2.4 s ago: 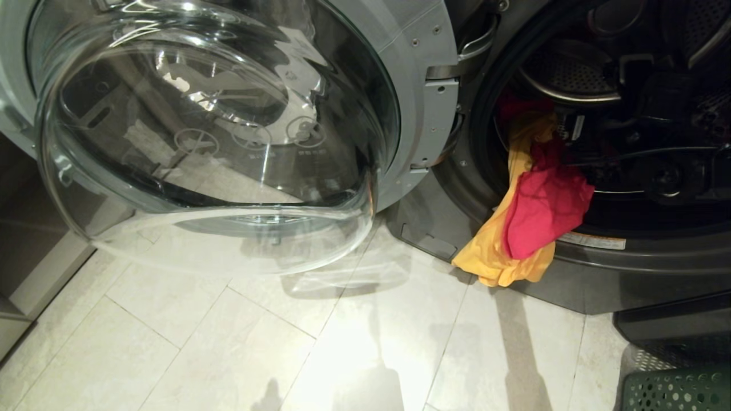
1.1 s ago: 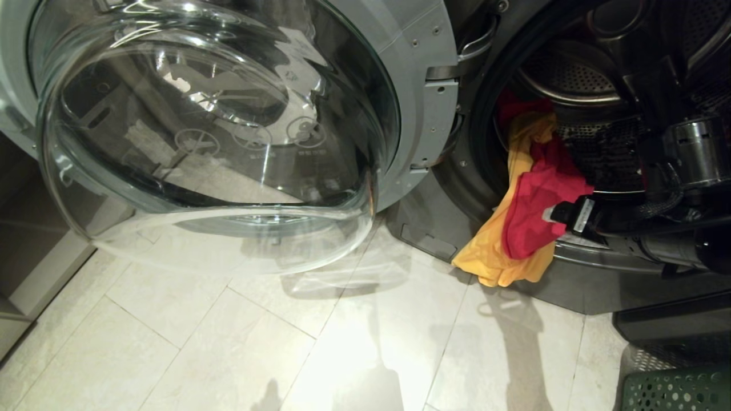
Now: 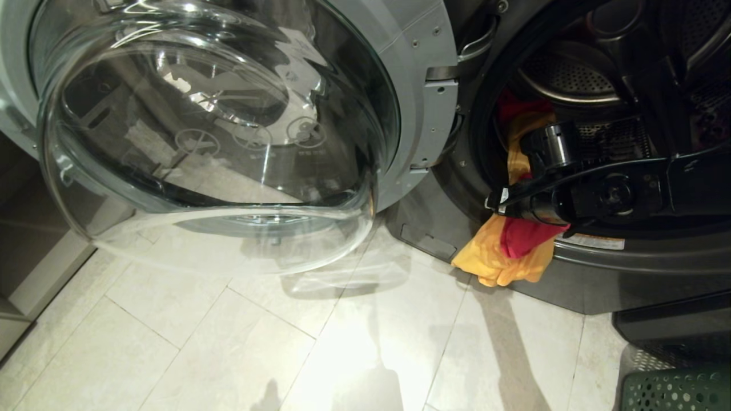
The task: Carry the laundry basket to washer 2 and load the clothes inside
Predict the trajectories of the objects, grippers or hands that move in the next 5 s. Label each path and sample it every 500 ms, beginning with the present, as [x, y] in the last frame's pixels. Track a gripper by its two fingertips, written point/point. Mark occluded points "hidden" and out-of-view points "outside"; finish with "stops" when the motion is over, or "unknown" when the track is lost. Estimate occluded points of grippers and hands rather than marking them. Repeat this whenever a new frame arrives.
red garment: [546, 201] [546, 200] [546, 198] [545, 199] [540, 202] [540, 198] [547, 180] [549, 168] [552, 156] [556, 153] [561, 154]
robot's right gripper: [489, 199]/[543, 210] [494, 195]/[547, 206] [498, 196]/[553, 206] [505, 202]/[563, 211] [518, 216]/[544, 220] [526, 219]/[529, 219] [545, 158]/[548, 159] [556, 140]/[560, 141] [569, 93]/[572, 93] [563, 86]/[586, 86] [554, 108]/[601, 112]

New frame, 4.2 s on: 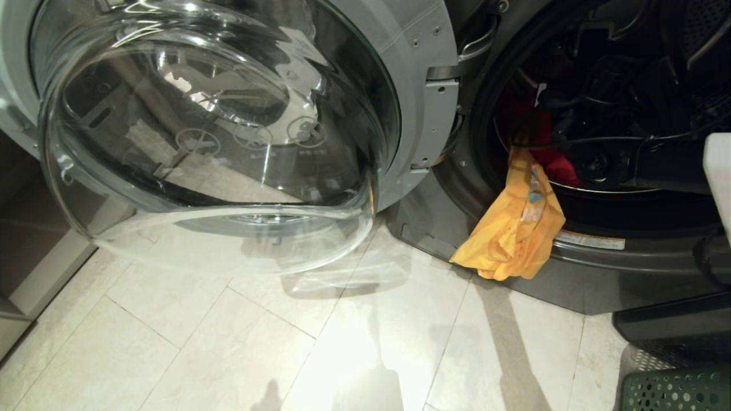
robot's right gripper: [576, 75]/[579, 75] [557, 91]/[593, 91] [563, 109]/[617, 114] [576, 109]/[644, 115] [549, 196]/[615, 198] [525, 214]/[585, 226] [507, 227]/[562, 241] [498, 225]/[551, 239] [494, 219]/[541, 233] [513, 222]/[522, 225] [526, 217]/[529, 218]

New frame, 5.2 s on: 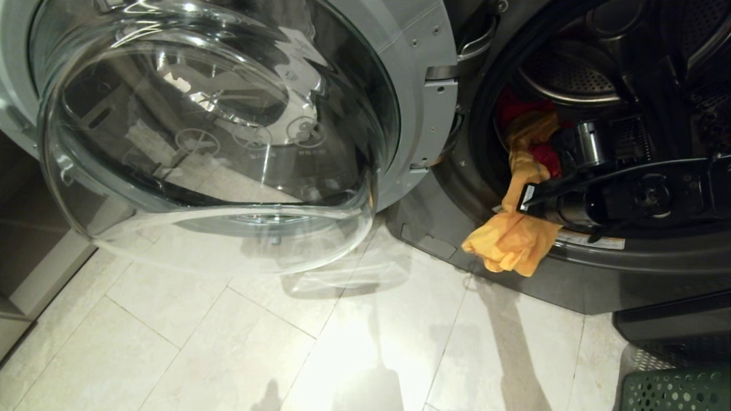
red garment: [567, 155] [565, 157] [564, 159] [562, 161] [565, 162] [569, 162] [571, 162] [571, 162] [554, 158] [485, 144] [400, 146]
yellow garment: [520, 204] [529, 168] [538, 132] [542, 111] [541, 120] [541, 130] [541, 134] [541, 134] [523, 130] [451, 123] [360, 131]
green perforated laundry basket: [683, 395] [683, 395] [683, 395] [683, 395] [683, 395] [683, 395] [683, 395] [683, 395] [680, 390] [660, 370] [613, 338]
robot's right gripper: [536, 204]/[539, 205] [571, 133]/[575, 133] [614, 48]/[618, 49] [584, 62]/[619, 62] [568, 91]/[623, 90] [581, 94]/[652, 95] [593, 122]/[674, 119] [641, 217]/outside [673, 259]/outside [676, 254]/outside [679, 264]/outside

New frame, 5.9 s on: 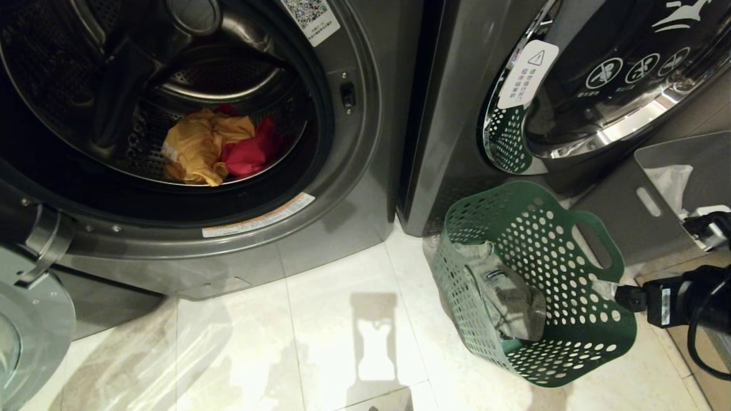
robot's right gripper: [595, 279]/[660, 272] [553, 297]/[608, 296] [512, 278]/[553, 278] [507, 293]/[544, 290] [502, 304]/[535, 298] [504, 316]/[536, 309] [501, 306]/[532, 300] [494, 302]/[521, 296] [488, 306]/[514, 300] [484, 309]/[510, 302] [492, 309]/[504, 305]

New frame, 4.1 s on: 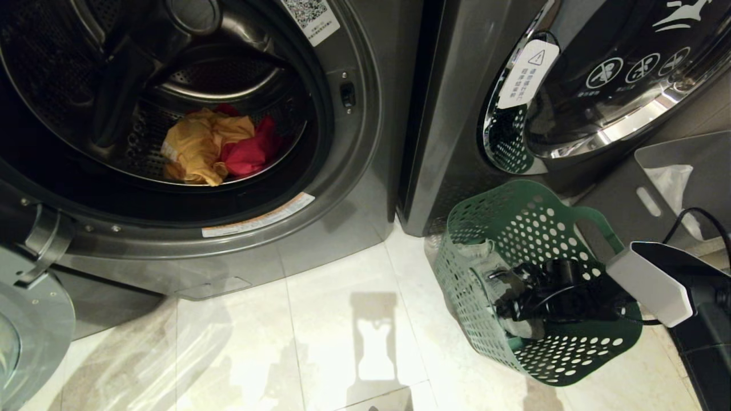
grey denim shorts: [499, 290] [498, 290] [497, 291] [497, 291] [498, 291] [508, 289] [518, 287] [530, 285] [551, 285] [570, 277] [589, 255]
green perforated laundry basket: [536, 282] [536, 282] [536, 282] [536, 282] [536, 282] [546, 278] [556, 275] [567, 271] [583, 266] [589, 264] [589, 264]
robot's right gripper: [486, 307]/[512, 301] [485, 310]/[509, 303] [496, 307]/[500, 306] [500, 305]/[501, 305] [512, 289]/[513, 288] [524, 276]/[525, 276] [527, 272]/[528, 272] [534, 287]/[535, 287] [535, 294]/[536, 294] [553, 276]/[554, 276] [581, 248]/[582, 248]

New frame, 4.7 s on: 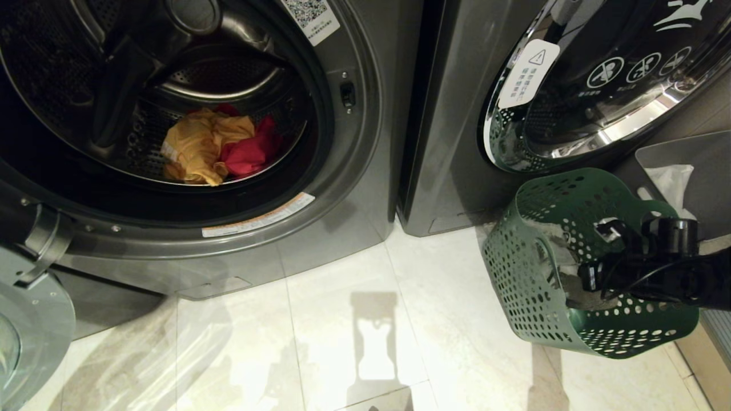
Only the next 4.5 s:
red garment: [251, 148] [251, 148] [251, 148] [251, 148] [265, 146] [370, 133] [496, 143] hidden [594, 167] hidden
yellow garment: [202, 146] [202, 146] [202, 146] [202, 146] [217, 143] [332, 119] [460, 119] [563, 136] stops
grey denim shorts: [578, 271] [599, 241] [620, 212] [625, 182] [621, 183] [630, 215] [628, 223] [606, 214] [614, 220] [623, 201]
green perforated laundry basket: [589, 264] [589, 264] [589, 264] [589, 264] [598, 272] [662, 337] [694, 386] hidden hidden hidden
robot's right gripper: [564, 265]/[566, 265] [604, 234]/[606, 234] [685, 176]/[688, 175] outside [726, 113]/[729, 110] [723, 115]/[726, 112] [709, 125]/[713, 122] [694, 141]/[698, 138] [695, 141]/[698, 139] [677, 99]/[680, 99]

